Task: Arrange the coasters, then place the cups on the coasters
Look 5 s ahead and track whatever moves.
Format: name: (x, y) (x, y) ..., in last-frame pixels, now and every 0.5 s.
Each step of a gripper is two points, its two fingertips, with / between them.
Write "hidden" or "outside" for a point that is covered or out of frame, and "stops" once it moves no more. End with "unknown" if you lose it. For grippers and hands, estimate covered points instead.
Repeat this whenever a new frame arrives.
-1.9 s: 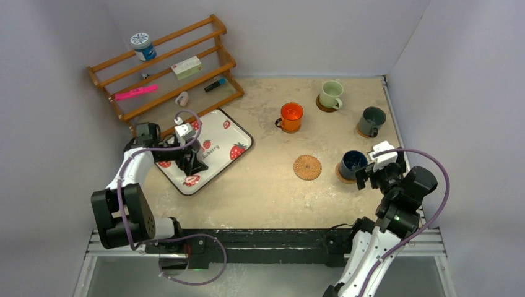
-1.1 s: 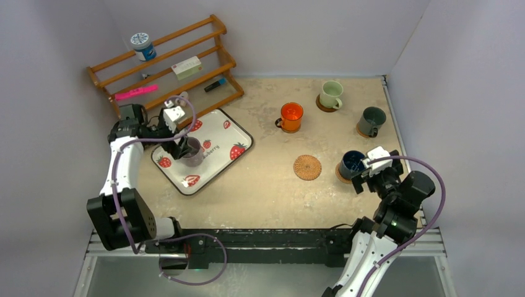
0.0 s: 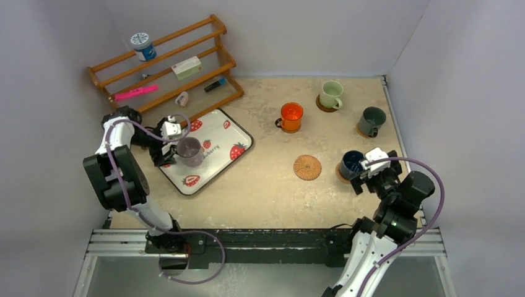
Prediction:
purple mug with black handle: (189, 152) (189, 152) (200, 156) (201, 154) (202, 152) (202, 146) stops
robot's left gripper: (173, 141)/(177, 162) (179, 146)/(180, 167) (193, 147)/(194, 168) (192, 140)/(198, 161) (190, 141)/(198, 162) (184, 136)/(198, 152) (167, 122)/(188, 135) (177, 125)/(188, 146) (183, 127)/(187, 149) (188, 136)/(188, 158) (190, 142)/(190, 159)

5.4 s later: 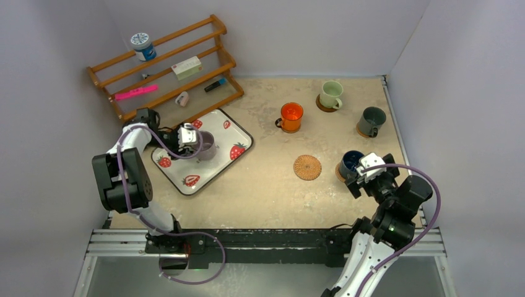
purple mug with black handle: (203, 145) (203, 145) (203, 145) (203, 142) (206, 136) (220, 129) (243, 133) (267, 144) (289, 154) (304, 161) (309, 163)
robot's left gripper: (192, 140)/(193, 154) (192, 142)/(193, 154) (192, 143)/(193, 148) (193, 145)/(193, 148) (193, 136)/(194, 139) (208, 130)/(209, 134) (228, 132)/(229, 136) (254, 141)/(255, 145) (275, 152)/(276, 156) (293, 158)/(294, 161) (297, 160)/(298, 164)

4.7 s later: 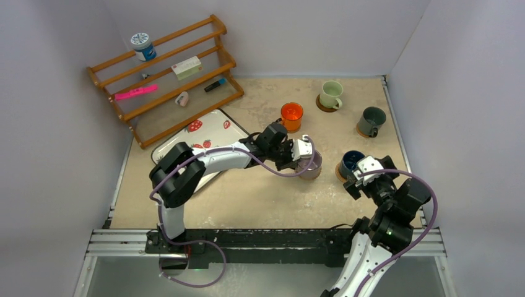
robot's left gripper: (296, 161)/(297, 165) (298, 159)/(299, 162) (296, 159)/(296, 163) (297, 159)/(297, 162) (298, 159)/(298, 162) (298, 159)/(298, 162) (298, 159)/(298, 162) (298, 158)/(298, 162) (298, 152)/(299, 170) (298, 148)/(299, 170) (288, 140)/(290, 164)

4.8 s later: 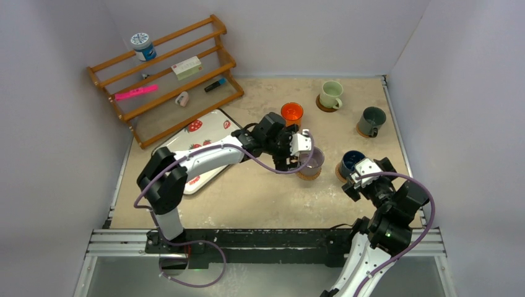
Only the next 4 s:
robot's left gripper: (293, 144)/(295, 168) (254, 119)/(262, 144) (206, 120)/(224, 141) (161, 124)/(184, 135) (174, 125)/(196, 137) (185, 122)/(207, 135) (194, 128)/(214, 149) (186, 137)/(208, 160) (190, 143)/(211, 167)
robot's right gripper: (348, 176)/(373, 159) (347, 177)/(371, 160) (347, 177)/(371, 160) (348, 172)/(373, 157) (357, 156)/(381, 145) (317, 156)/(337, 140) (328, 165)/(352, 146) (334, 176)/(359, 157) (331, 178)/(356, 158)

